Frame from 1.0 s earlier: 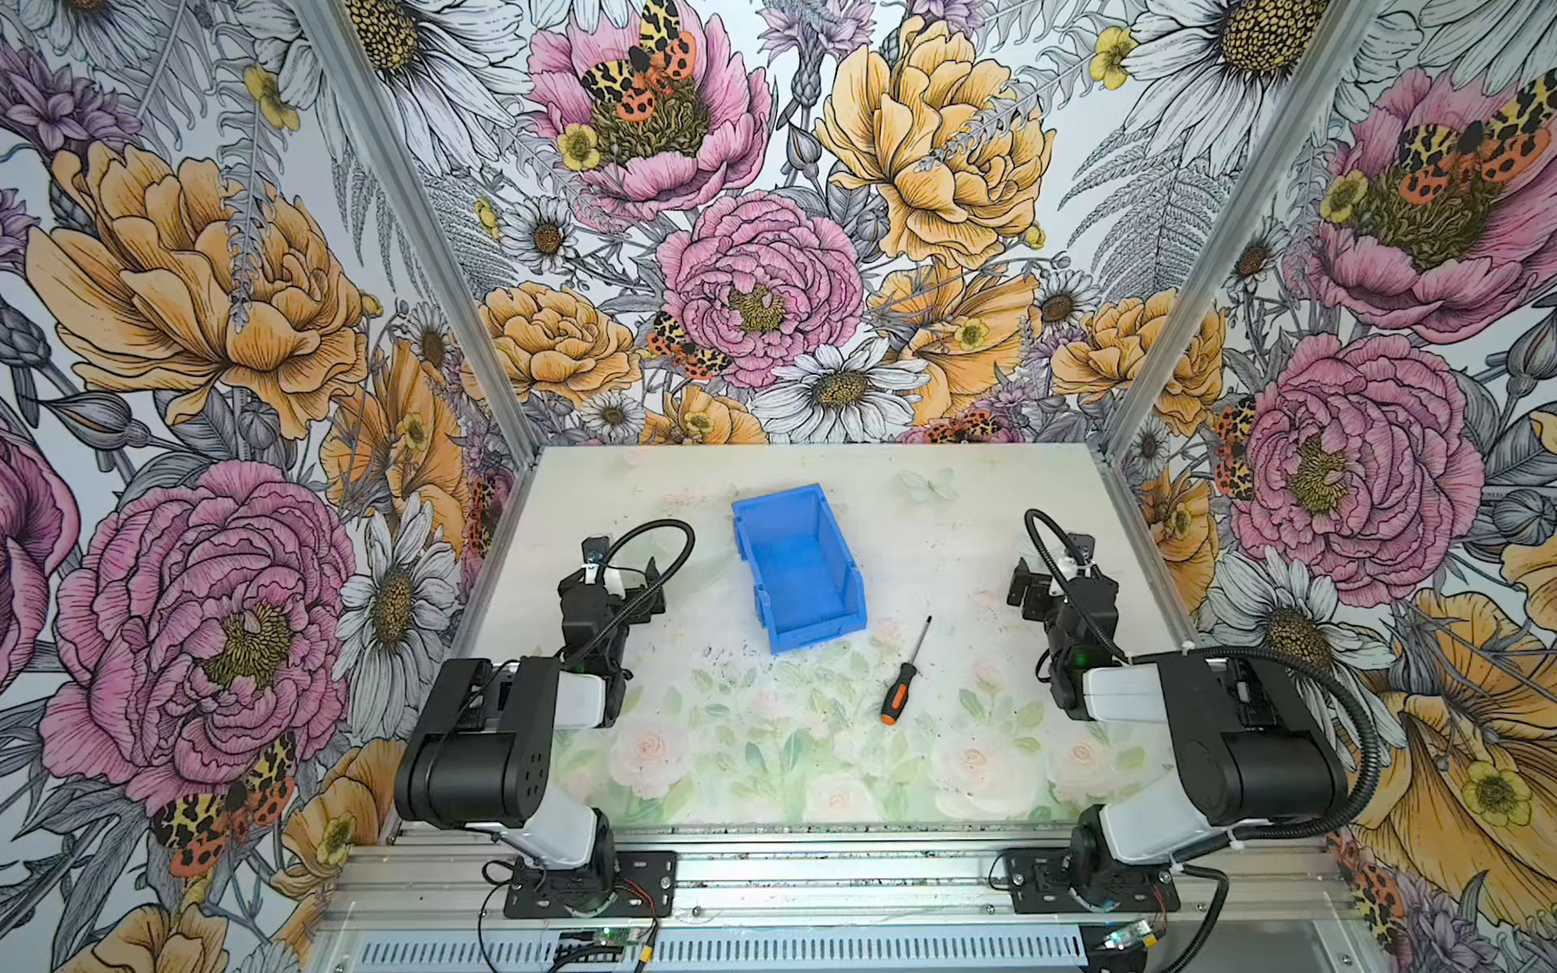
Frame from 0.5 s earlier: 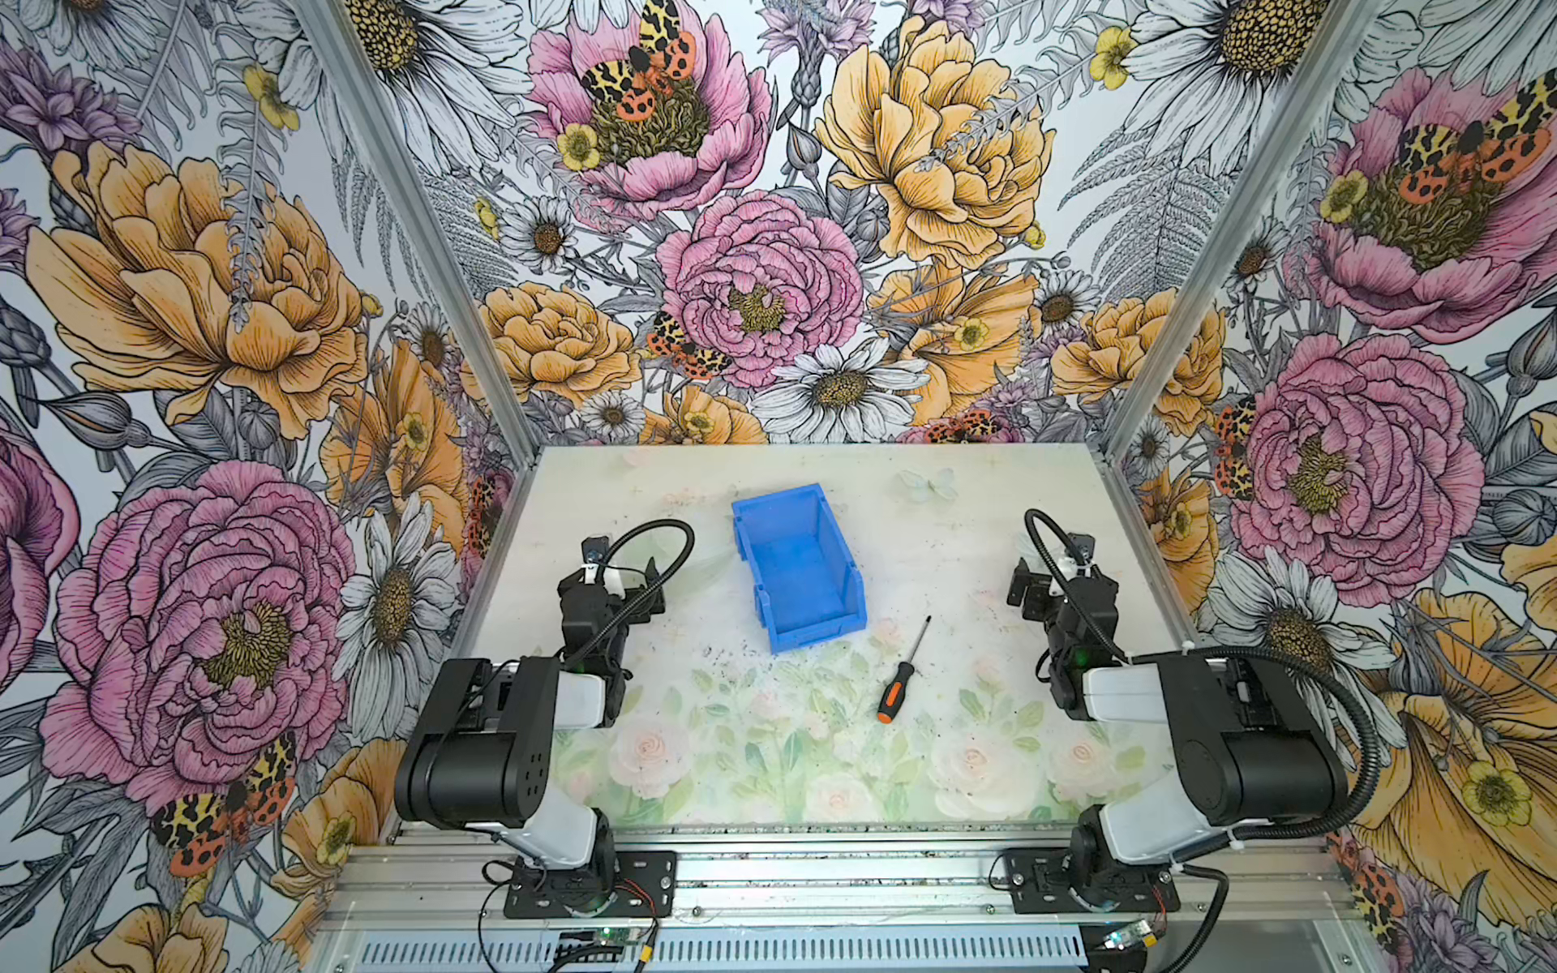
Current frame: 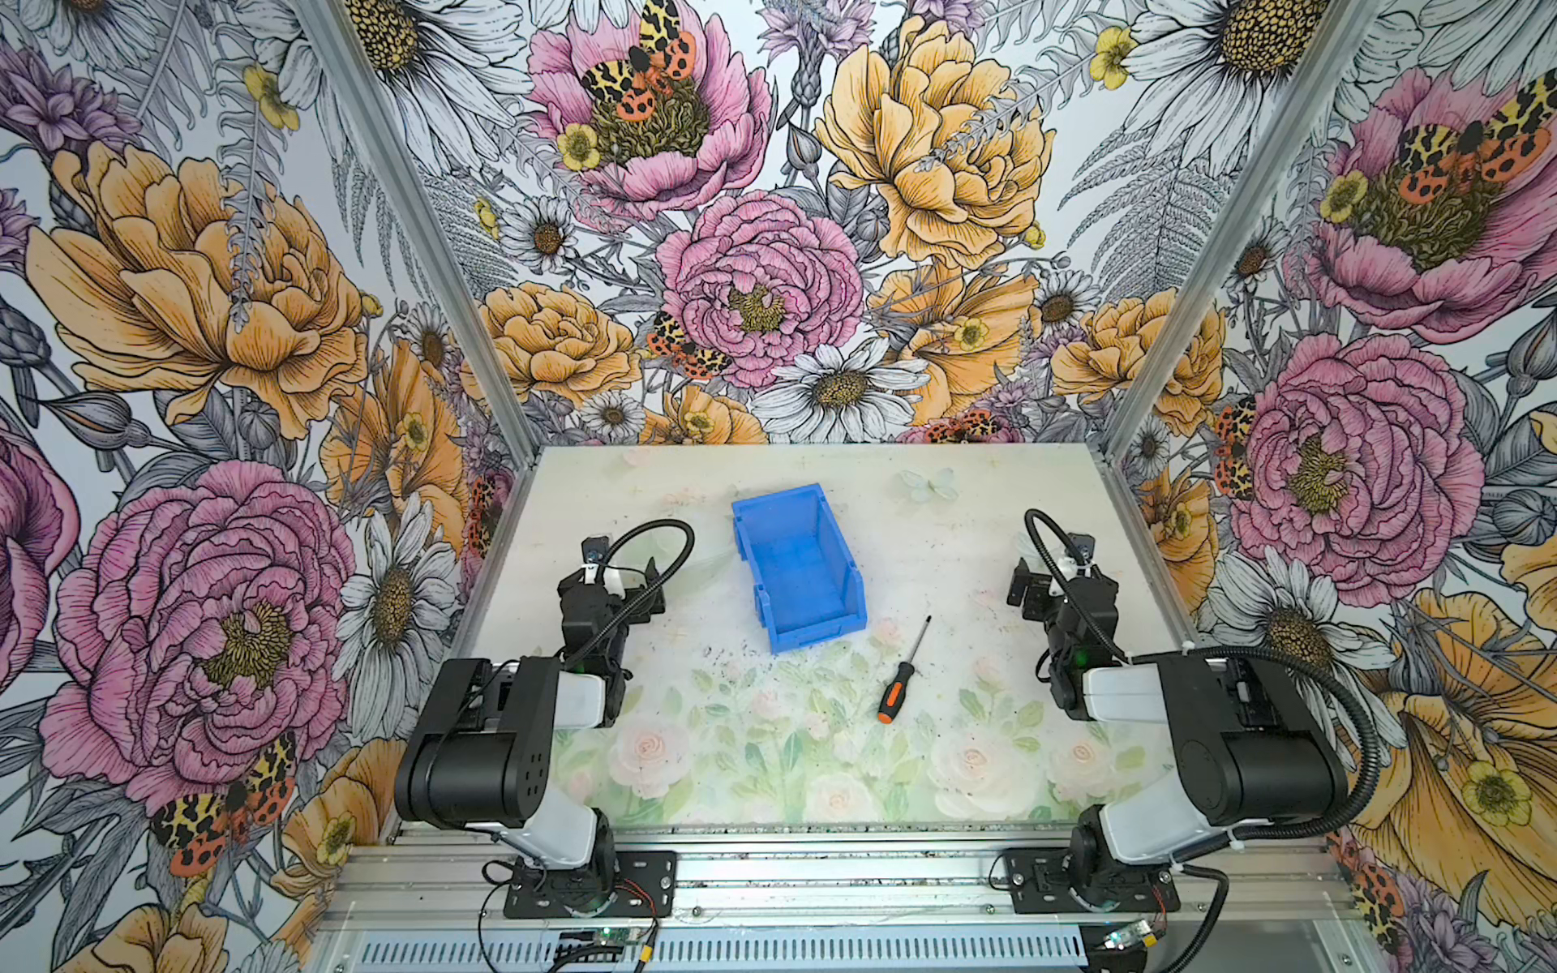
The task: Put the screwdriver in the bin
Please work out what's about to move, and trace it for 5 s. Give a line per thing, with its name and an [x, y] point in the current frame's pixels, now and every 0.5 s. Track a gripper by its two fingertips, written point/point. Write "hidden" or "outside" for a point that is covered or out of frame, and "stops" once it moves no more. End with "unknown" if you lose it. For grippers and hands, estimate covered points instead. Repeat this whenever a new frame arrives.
black and orange screwdriver: [903, 674] [903, 674] [903, 674] [903, 674] [903, 674] [903, 674] [903, 674] [903, 674] [901, 667] [899, 651] [859, 574]
left gripper: [611, 569]/[654, 562] [606, 559]/[650, 552] [599, 557]/[641, 552] [591, 555]/[632, 552] [615, 586]/[657, 581] [635, 603]/[674, 601] [647, 613]/[686, 611] [651, 614]/[689, 612] [654, 618]/[693, 615] stops
right gripper: [1019, 564]/[1061, 567] [1019, 564]/[1061, 567] [993, 561]/[1033, 558] [966, 557]/[1005, 550] [942, 603]/[980, 591] [907, 654]/[944, 645] [881, 676]/[922, 674] [882, 689]/[917, 686] [888, 687]/[912, 684] [888, 671]/[912, 668] [849, 601]/[873, 596]

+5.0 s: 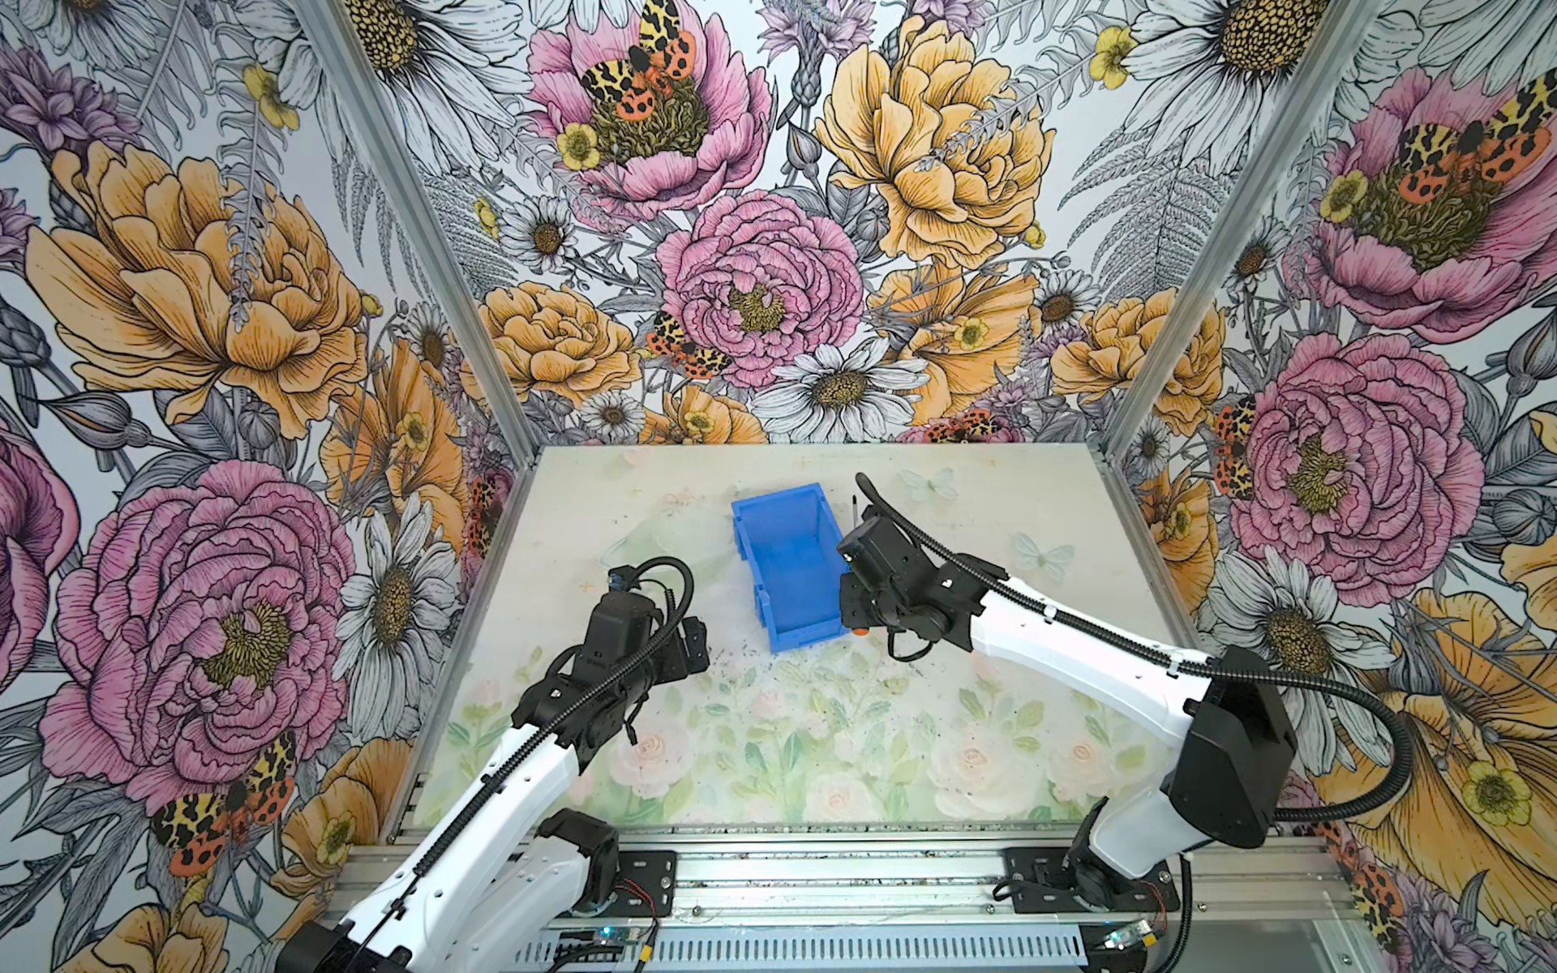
black and orange screwdriver: [859, 574] [837, 572] [815, 571] [798, 569] hidden hidden hidden hidden [793, 589] stops
left gripper: [664, 623]/[703, 620] [662, 622]/[701, 620] [659, 621]/[698, 620] [657, 620]/[696, 620] [657, 620]/[696, 620] [657, 620]/[696, 619] [644, 621]/[683, 618] [622, 622]/[663, 618] [601, 623]/[642, 618] [550, 659]/[606, 657] [606, 625]/[652, 623]
right gripper: [849, 601]/[873, 596] [826, 597]/[850, 593] [804, 594]/[827, 591] [786, 593]/[807, 590] [784, 602]/[806, 600] [780, 606]/[810, 602] [825, 602]/[860, 596] [901, 595]/[938, 587] [978, 589]/[1017, 579] [1036, 630]/[1083, 625] [1024, 620]/[1070, 620]

